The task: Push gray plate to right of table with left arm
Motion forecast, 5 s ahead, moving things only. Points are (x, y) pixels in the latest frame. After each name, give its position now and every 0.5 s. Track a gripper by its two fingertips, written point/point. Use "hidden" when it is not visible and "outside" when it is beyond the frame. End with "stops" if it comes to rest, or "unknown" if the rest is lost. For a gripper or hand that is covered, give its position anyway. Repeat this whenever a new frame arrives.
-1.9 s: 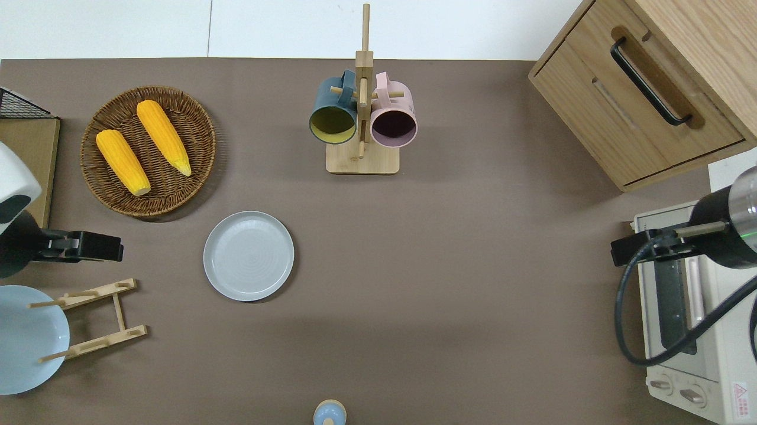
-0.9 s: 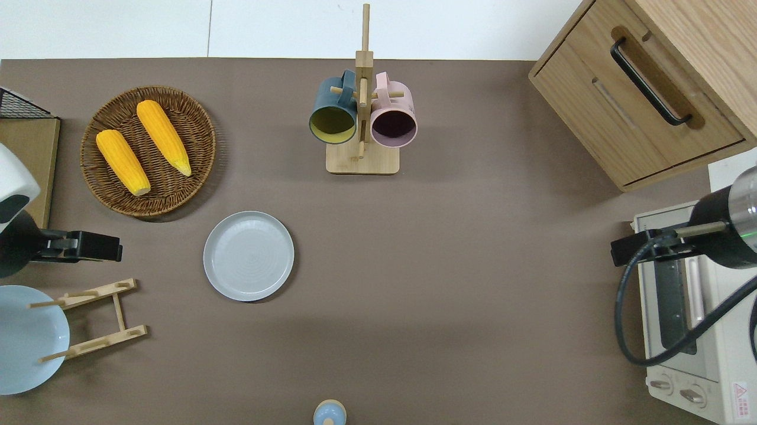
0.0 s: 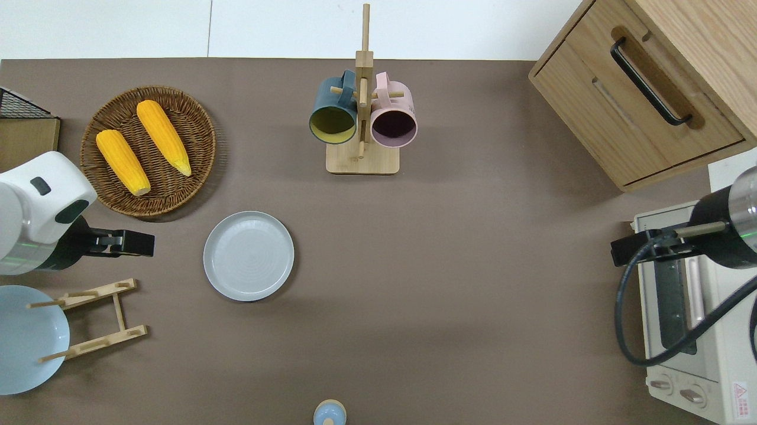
robot's left gripper: (148, 250)/(90, 250) (170, 248)/(117, 248) (186, 251)/(135, 251) (191, 253)/(142, 252) (198, 253)/(151, 253) (211, 252)/(168, 251) (217, 257)/(175, 258) (221, 262)/(180, 263) (217, 262)/(190, 263) (204, 260)/(203, 260) (207, 260)/(207, 260)

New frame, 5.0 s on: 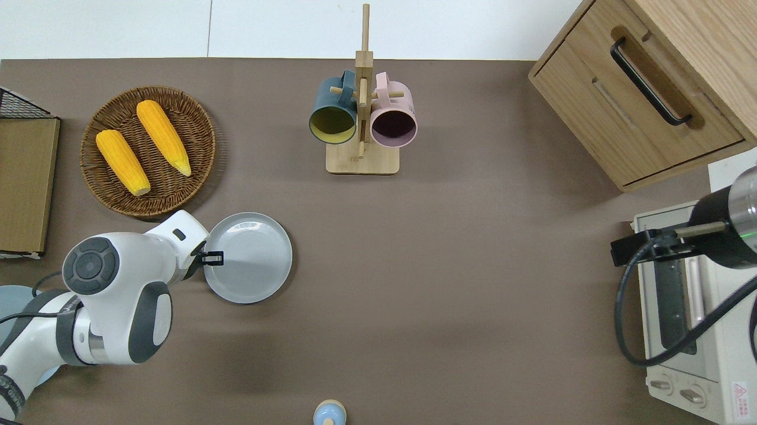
gray plate: (247, 259) (272, 260) (297, 262) (325, 270) (350, 279) (373, 283) (402, 284) (429, 286) (452, 288) (468, 290) (471, 290)
robot's left gripper: (207, 260)/(207, 260) (231, 262)/(230, 262) (254, 266)/(254, 266) (281, 274)/(281, 274) (307, 284)/(306, 284) (331, 292)/(331, 292) (358, 294)/(357, 294) (381, 296)/(380, 296) (410, 300)/(410, 300) (427, 302)/(427, 302) (428, 302)/(427, 302)

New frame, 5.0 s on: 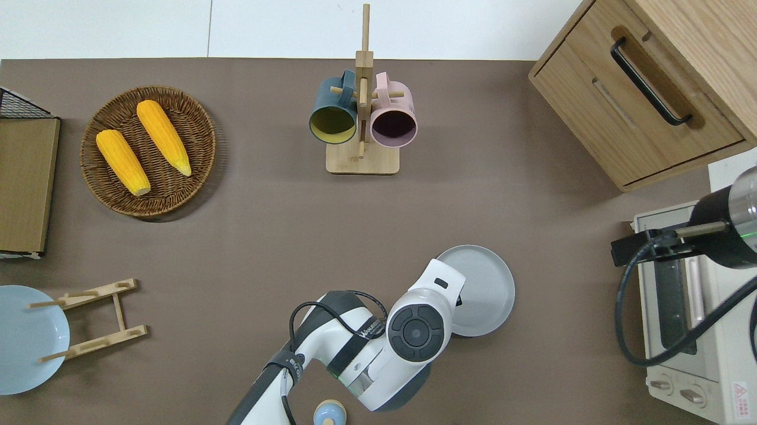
robot's left gripper: (428, 302)/(427, 302) (441, 299)/(413, 307) (448, 298)/(407, 309) (440, 297)/(398, 305) (416, 289)/(371, 296) (378, 287)/(331, 291) (331, 291)/(280, 292) (279, 292)/(225, 291) (217, 298)/(160, 294) (145, 302)/(85, 296) (108, 304)/(45, 299)

